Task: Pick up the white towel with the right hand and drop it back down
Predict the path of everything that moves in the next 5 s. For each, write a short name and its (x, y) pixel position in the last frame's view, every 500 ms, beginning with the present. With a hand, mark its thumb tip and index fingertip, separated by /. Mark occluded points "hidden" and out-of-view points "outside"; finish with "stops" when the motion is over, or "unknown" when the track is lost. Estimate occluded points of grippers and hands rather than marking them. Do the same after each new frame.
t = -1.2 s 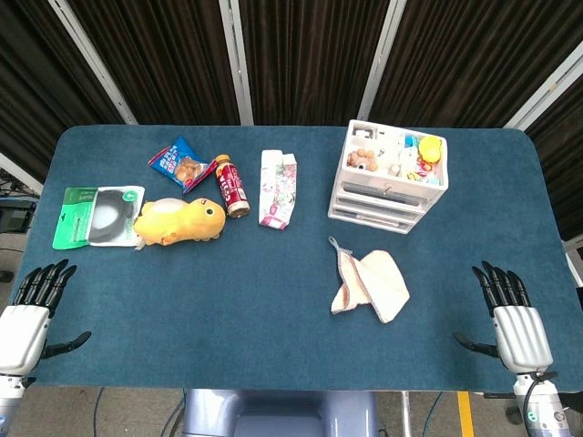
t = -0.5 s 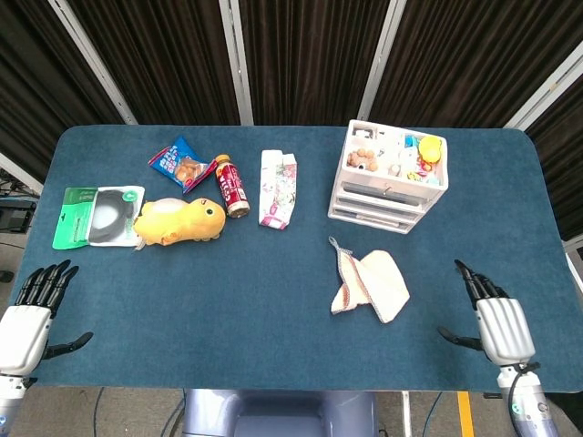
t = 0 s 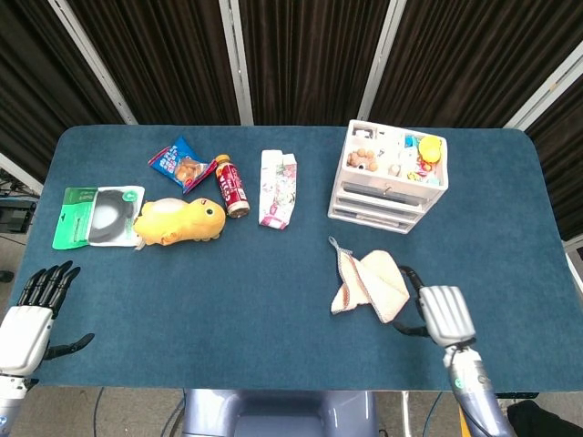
white towel: (371, 283) (371, 283) (371, 283) (371, 283) (370, 281) (359, 272) (379, 250) (376, 238) (375, 234) (372, 238) (368, 244)
right robot hand: (394, 323)/(398, 267) (355, 313)/(361, 261) (350, 308)/(357, 259) (353, 306)/(360, 265) (351, 299)/(358, 269) (353, 285)/(359, 255) (382, 269)/(385, 239) (378, 255)/(383, 226) (377, 250)/(382, 222) (373, 256)/(379, 221) (369, 264)/(375, 221)

